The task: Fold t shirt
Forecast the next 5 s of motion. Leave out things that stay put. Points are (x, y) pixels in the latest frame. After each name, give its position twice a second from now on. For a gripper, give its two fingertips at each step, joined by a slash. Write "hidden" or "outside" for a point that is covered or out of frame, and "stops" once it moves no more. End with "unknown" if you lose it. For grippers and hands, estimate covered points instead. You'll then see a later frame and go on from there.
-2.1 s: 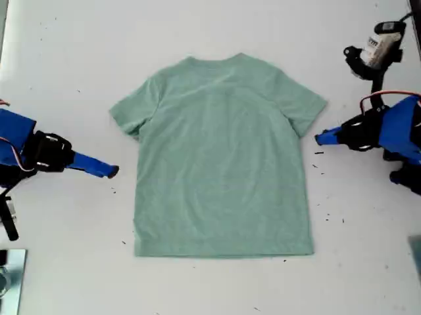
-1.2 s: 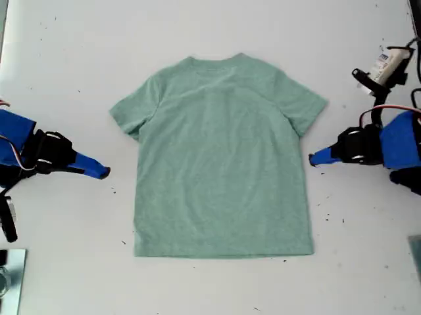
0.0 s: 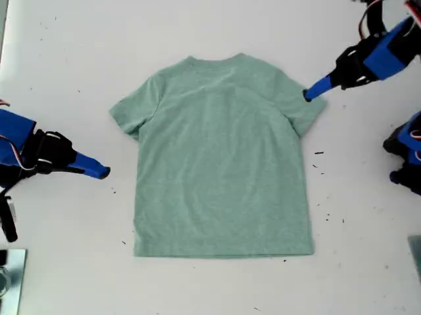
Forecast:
green t-shirt: (221, 154) (221, 154) (221, 156) (222, 158) (222, 159) (222, 159) (222, 159) (222, 159) (214, 154) (193, 141) (172, 128)
robot's left gripper: (104, 176)/(104, 176) (104, 176)/(104, 176) (104, 176)/(104, 176) (104, 176)/(104, 176) (104, 176)/(104, 176) (104, 176)/(104, 176) (105, 174)/(105, 174) (107, 149)/(108, 149) (126, 92)/(147, 92) (131, 102)/(153, 102) (116, 68)/(117, 68)
robot's right gripper: (341, 84)/(315, 90) (333, 97)/(312, 102) (330, 93)/(329, 93) (294, 78)/(293, 79) (236, 108)/(228, 112) (268, 100)/(252, 108) (330, 142)/(328, 142) (328, 144)/(327, 144) stops

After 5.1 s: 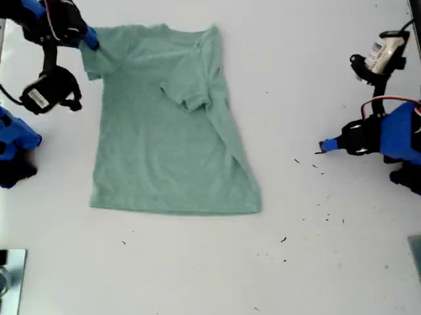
green t-shirt: (166, 125) (172, 130) (175, 133) (175, 133) (175, 133) (175, 133) (175, 133) (191, 140) (201, 144) (196, 142) (194, 141)
robot's left gripper: (102, 49)/(102, 48) (172, 82)/(173, 82) (167, 73)/(188, 71) (104, 132)/(104, 132) (105, 161)/(105, 161) stops
robot's right gripper: (328, 145)/(326, 146) (328, 145)/(326, 145) (328, 146)/(326, 146) (328, 146)/(327, 146) (327, 148)/(326, 149) (276, 164)/(262, 173) (265, 178)/(246, 189) (274, 188)/(273, 189) (292, 187)/(290, 188) (234, 193)/(232, 194) (226, 196)/(205, 212)

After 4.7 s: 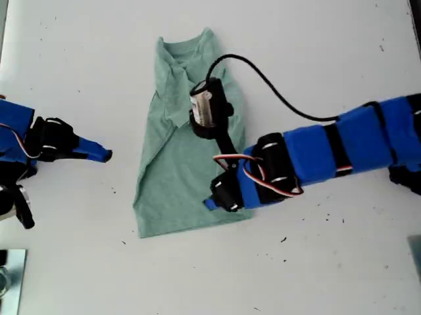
green t-shirt: (194, 141) (194, 141) (194, 141) (194, 141) (194, 141) (194, 141) (190, 143) (180, 147) (181, 145) (185, 142) (188, 138)
robot's left gripper: (105, 158)/(105, 158) (105, 158)/(105, 158) (105, 158)/(105, 158) (105, 158)/(105, 158) (94, 176)/(117, 176) (120, 197)/(147, 201) (129, 201)/(132, 201) (109, 192)/(109, 192) (182, 193)/(183, 193) (193, 187)/(214, 191) (110, 176)/(112, 176)
robot's right gripper: (224, 192)/(215, 198) (252, 185)/(233, 201) (328, 149)/(327, 150) stops

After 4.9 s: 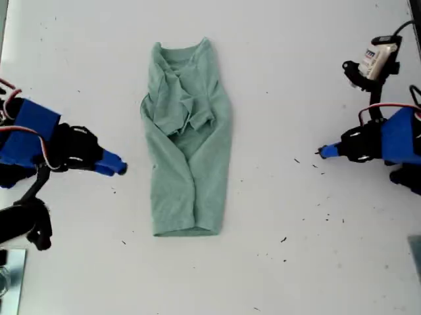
green t-shirt: (188, 138) (188, 138) (188, 138) (188, 138) (188, 138) (188, 138) (187, 141) (191, 167) (189, 185) (184, 191) (181, 156)
robot's left gripper: (119, 172)/(124, 172) (103, 174)/(103, 174) (106, 178)/(114, 177) (160, 226)/(185, 232) (150, 222)/(178, 228) (151, 212)/(175, 216) (170, 218)/(171, 219) (171, 250)/(171, 251) (172, 263)/(173, 263) (161, 262)/(161, 262) (166, 171)/(176, 171)
robot's right gripper: (327, 151)/(326, 151) (327, 151)/(326, 151) (320, 152)/(312, 155) (246, 201)/(224, 213) (237, 206)/(216, 218) (224, 205)/(205, 216) (225, 208)/(223, 210) (236, 238)/(234, 241) (229, 245)/(227, 247) (221, 222)/(219, 224) (198, 140)/(193, 142)

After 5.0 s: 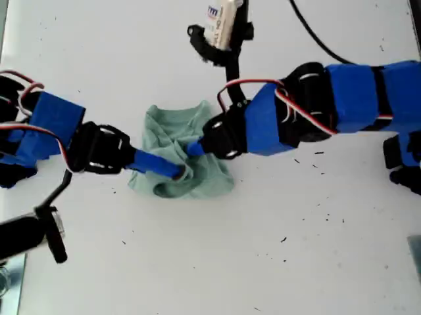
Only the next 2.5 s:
green t-shirt: (181, 156) (190, 146) (199, 136) (206, 127) stops
robot's left gripper: (166, 171)/(176, 171) (114, 112)/(119, 97) (110, 115)/(112, 102) (111, 127)/(114, 115) (113, 152)/(117, 149) (113, 155)/(117, 153)
robot's right gripper: (198, 140)/(193, 142) (257, 75)/(256, 75) (229, 93)/(205, 103) (282, 40)/(265, 41) (318, 108)/(317, 107) (327, 130)/(325, 130)

